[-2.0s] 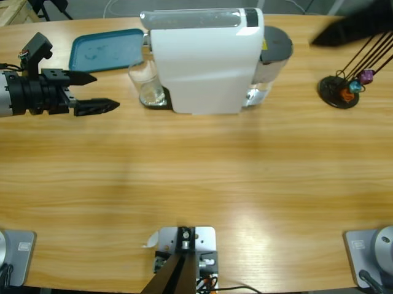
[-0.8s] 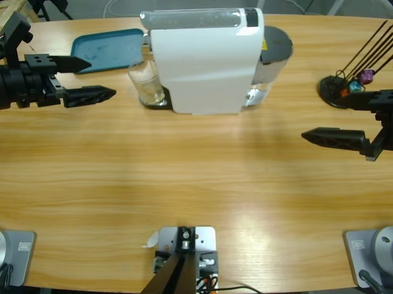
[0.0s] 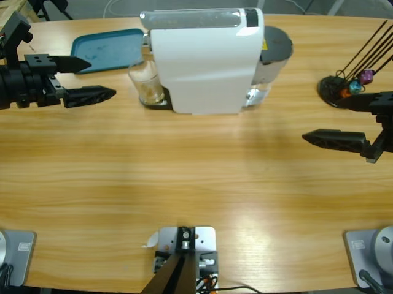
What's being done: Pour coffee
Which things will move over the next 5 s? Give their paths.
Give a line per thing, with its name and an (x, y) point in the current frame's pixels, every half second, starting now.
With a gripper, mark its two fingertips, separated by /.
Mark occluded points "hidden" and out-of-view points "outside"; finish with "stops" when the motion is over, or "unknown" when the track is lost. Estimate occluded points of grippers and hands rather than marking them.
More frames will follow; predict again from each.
robot's left gripper: (74, 57)/(97, 86) (73, 57)/(96, 85) (71, 56)/(95, 84) (71, 56)/(95, 84) (71, 57)/(95, 85) (71, 58)/(95, 86) (72, 60)/(95, 88) (75, 63)/(98, 90) (96, 53)/(120, 81) (114, 54)/(133, 85) (127, 53)/(144, 82)
robot's right gripper: (323, 137)/(354, 106) (322, 138)/(353, 106) (322, 138)/(353, 106) (322, 138)/(352, 107) (320, 139)/(351, 107) (319, 139)/(349, 108) (317, 140)/(348, 109) (316, 140)/(347, 109) (311, 142)/(342, 112) (307, 144)/(337, 115) (305, 145)/(335, 116)

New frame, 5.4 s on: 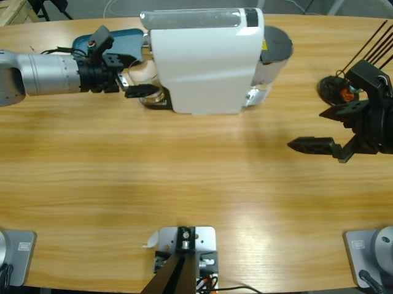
clear glass cup: (147, 83) (147, 82) (147, 82) (135, 76) (95, 40) (88, 27) (94, 34) (96, 39) stops
robot's left gripper: (133, 59)/(148, 83) (138, 67)/(144, 77) (141, 70)/(141, 70) (128, 67)/(128, 67) (65, 25)/(65, 25) (79, 15)/(79, 15) (89, 24)/(89, 24) (90, 28)/(90, 28) (87, 28)/(90, 28) (75, 26)/(103, 31) outside/(75, 5)

